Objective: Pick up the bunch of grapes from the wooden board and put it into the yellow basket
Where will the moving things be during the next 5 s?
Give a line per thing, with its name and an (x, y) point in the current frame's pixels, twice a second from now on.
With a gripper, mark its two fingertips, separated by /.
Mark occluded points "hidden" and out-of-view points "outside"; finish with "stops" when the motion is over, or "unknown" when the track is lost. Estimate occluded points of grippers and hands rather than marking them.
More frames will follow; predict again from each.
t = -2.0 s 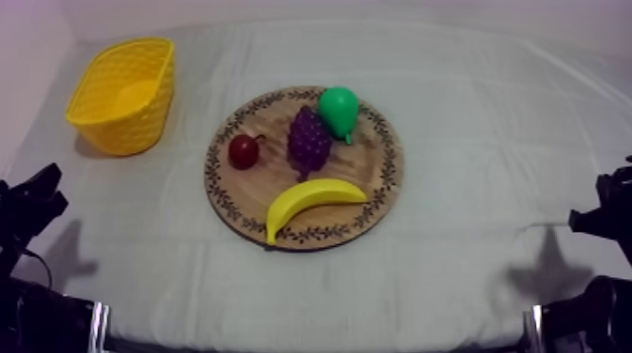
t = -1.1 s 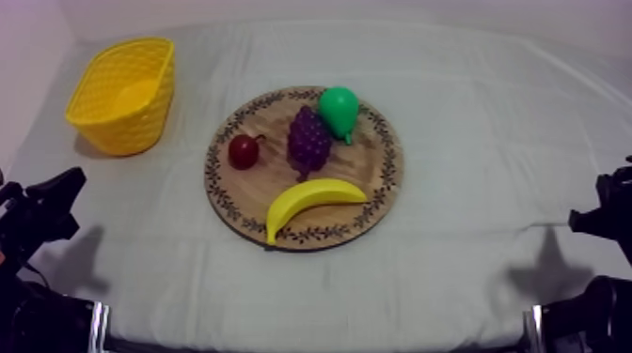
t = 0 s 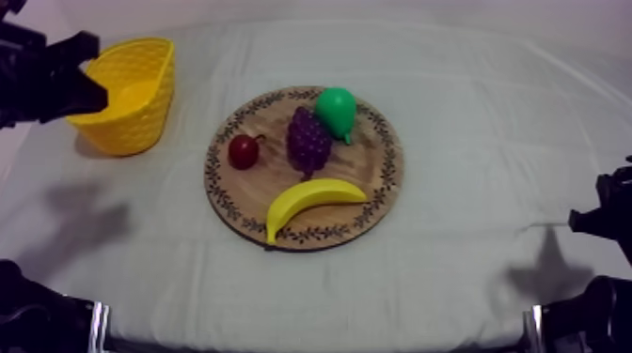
purple bunch of grapes: (309, 142) (309, 142) (309, 142) (309, 142) (309, 142) (309, 142) (310, 142) (311, 144) (312, 145) (299, 120) (265, 91)
green toy pear: (336, 111) (332, 112) (332, 112) (332, 112) (332, 112) (332, 112) (333, 112) (337, 112) (341, 111) (328, 117) (317, 122)
robot's left gripper: (97, 108)/(97, 108) (182, 83)/(182, 83) (260, 89)/(262, 90) (301, 89)/(304, 89) (276, 90)/(327, 94) (264, 101)/(333, 109) (273, 116)/(337, 130) (278, 128)/(339, 144) (285, 137)/(332, 151) (279, 124)/(326, 137) (255, 63)/(311, 73)

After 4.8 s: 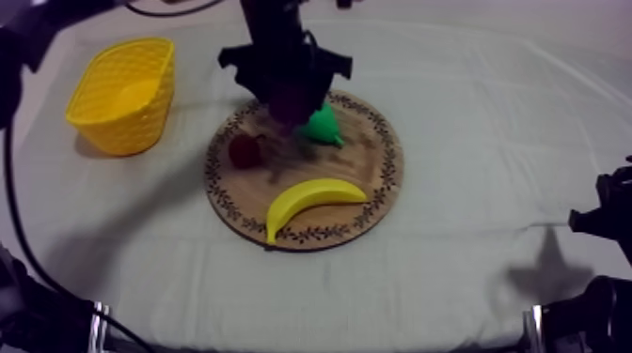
purple bunch of grapes: (289, 101) (227, 76) (166, 51) (104, 27) (114, 49) (124, 74) (131, 100) (135, 108) stops
green toy pear: (318, 121) (314, 124) (311, 127) (307, 130) (313, 127) (315, 126) (305, 133) (305, 133) (311, 128) (302, 134) (305, 132)
robot's left gripper: (262, 95)/(313, 108) (231, 40)/(287, 46) (151, 31)/(198, 29) (83, 40)/(126, 32) (90, 58)/(131, 51) (109, 88)/(148, 83) (102, 92)/(153, 84) (84, 76)/(125, 67) (72, 74)/(91, 71) (61, 108)/(62, 108) (57, 158)/(58, 158)

